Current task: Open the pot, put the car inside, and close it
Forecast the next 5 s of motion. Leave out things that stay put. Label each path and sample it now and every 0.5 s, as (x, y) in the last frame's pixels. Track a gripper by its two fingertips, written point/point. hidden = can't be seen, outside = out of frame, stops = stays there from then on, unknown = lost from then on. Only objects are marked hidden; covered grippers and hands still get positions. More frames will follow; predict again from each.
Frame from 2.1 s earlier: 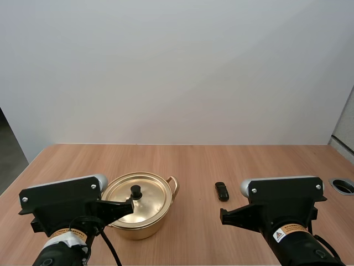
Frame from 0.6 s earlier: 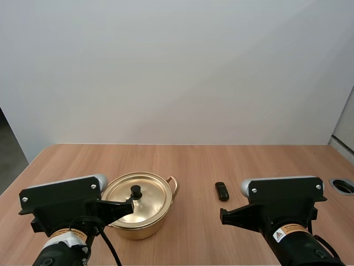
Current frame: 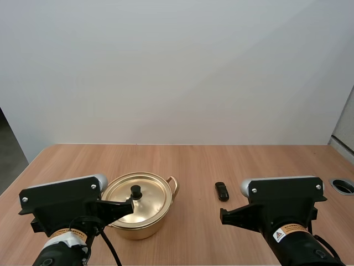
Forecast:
gold pot lid with black knob: (136, 200) (136, 200) (136, 200) (136, 200) (136, 200) (135, 199) (135, 198) (134, 197) (132, 147) (129, 83) (127, 46)
robot's left gripper: (97, 191)/(97, 191) (96, 182)/(96, 182) (44, 74)/(44, 74) (99, 105)/(99, 105) (133, 157)/(140, 161) (129, 170)/(152, 180) (128, 184)/(148, 193) (131, 186)/(139, 190) (147, 115)/(158, 118) (114, 32)/(132, 38) (113, 31)/(131, 37)
robot's right gripper: (252, 194)/(252, 194) (252, 194)/(252, 194) (266, 154)/(266, 154) (283, 125)/(283, 125) (269, 151)/(269, 151) (269, 151)/(269, 151) (269, 151)/(269, 151) (269, 152)/(269, 152) (251, 148)/(251, 148) (230, 137)/(260, 132) (223, 166)/(243, 163)

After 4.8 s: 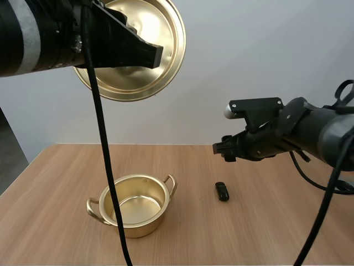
gold pot lid with black knob: (127, 45) (127, 46) (126, 46) (126, 46) (124, 45) (121, 41) (118, 35) (118, 47) (110, 72) (131, 180) (134, 195)
black toy car: (222, 191) (222, 191) (222, 191) (221, 188) (218, 170) (187, 164) (130, 177) (139, 194) (149, 213) (149, 213) hidden
robot's left gripper: (113, 32)/(131, 38) (113, 31)/(131, 37) (113, 32)/(131, 38) (112, 32)/(130, 38) (112, 34)/(130, 41) (104, 24)/(123, 29) (101, 24)/(121, 27) (105, 29)/(124, 32) (101, 63)/(118, 68) (124, 169)/(135, 173) (128, 183)/(137, 186)
robot's right gripper: (223, 155)/(249, 152) (220, 172)/(239, 169) (217, 183)/(235, 180) (216, 195)/(232, 191) (218, 187)/(228, 184) (184, 156)/(194, 151) (131, 190)/(139, 183) (138, 200)/(148, 189) (169, 154)/(169, 154) (236, 116)/(236, 116) (248, 112)/(248, 112)

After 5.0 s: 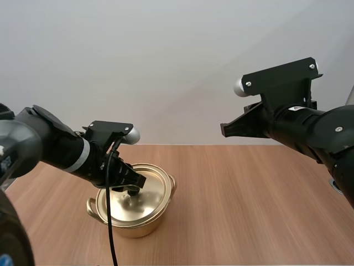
robot's left gripper: (128, 183)/(137, 186) (124, 183)/(133, 186) (128, 188)/(137, 192) (124, 156)/(147, 166) (98, 88)/(135, 93) (92, 141)/(130, 146) (90, 183)/(125, 184) (67, 192)/(103, 188) stops
robot's right gripper: (248, 112)/(248, 112) (248, 112)/(249, 112) (248, 113)/(248, 113) (246, 115)/(246, 115) (245, 119)/(245, 119) (251, 143)/(251, 143) (261, 168)/(261, 168) (266, 202)/(266, 202) (253, 193)/(253, 193) (262, 176)/(262, 176) (259, 195)/(259, 195)

